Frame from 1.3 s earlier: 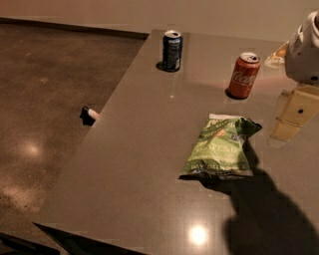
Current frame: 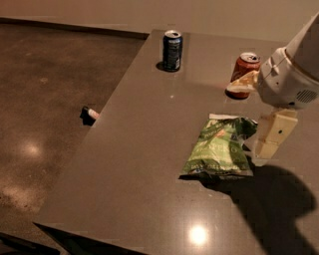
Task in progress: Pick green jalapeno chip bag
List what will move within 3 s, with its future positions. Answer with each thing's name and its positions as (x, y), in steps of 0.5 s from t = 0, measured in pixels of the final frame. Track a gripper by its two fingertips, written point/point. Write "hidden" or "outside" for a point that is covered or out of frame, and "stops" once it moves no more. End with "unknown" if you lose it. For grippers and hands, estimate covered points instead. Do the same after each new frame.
green jalapeno chip bag: (221, 147) (221, 148) (221, 149) (223, 149) (228, 146) (233, 136) (236, 112)
robot gripper: (228, 89)/(258, 163) (213, 101)/(251, 174) (209, 112)/(247, 178) (212, 121)/(244, 173) (221, 127)/(238, 156) (229, 122)/(235, 136) (235, 95)/(241, 109)

